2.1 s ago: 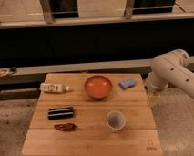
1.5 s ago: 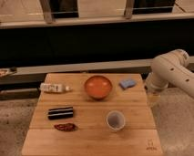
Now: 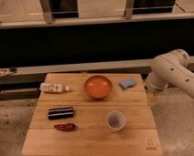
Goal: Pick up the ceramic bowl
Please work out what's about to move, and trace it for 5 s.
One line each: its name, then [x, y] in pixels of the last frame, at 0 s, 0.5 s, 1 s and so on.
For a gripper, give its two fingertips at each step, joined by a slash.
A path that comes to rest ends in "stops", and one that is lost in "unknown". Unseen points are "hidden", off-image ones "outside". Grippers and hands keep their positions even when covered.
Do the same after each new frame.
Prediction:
robot's right gripper: [150, 113]/[144, 91] [150, 113]/[144, 91] [150, 113]/[144, 91] [146, 108]/[139, 88] [142, 105]/[134, 85] [137, 100]/[129, 81] [134, 98]/[125, 79] [133, 96]/[122, 79] [131, 95]/[120, 78] [129, 94]/[118, 78] [128, 94]/[116, 79]

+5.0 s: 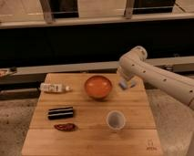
robot's right gripper: [128, 94]/[116, 79] [127, 94]/[115, 79] [124, 94]/[112, 80] [123, 94]/[111, 80] [122, 94]/[110, 80] [121, 94]/[110, 81] [121, 95]/[109, 82] [119, 97]/[107, 84] [117, 99]/[105, 86] [115, 99]/[104, 87] [115, 100]/[104, 87]

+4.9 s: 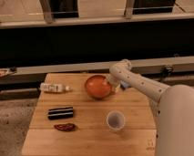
orange ceramic bowl: [99, 87] [99, 87] [99, 87] [97, 85] [98, 83] [100, 81] [100, 80] [100, 80] [100, 79] [99, 78] [99, 77]
robot's right gripper: [115, 100]/[104, 87] [114, 99]/[105, 89] [115, 100]/[104, 87] [112, 99]/[105, 90] [111, 98]/[105, 92] [108, 95]/[107, 94] [108, 94]/[107, 93] [108, 94]/[107, 93] [108, 93]/[107, 92] stops

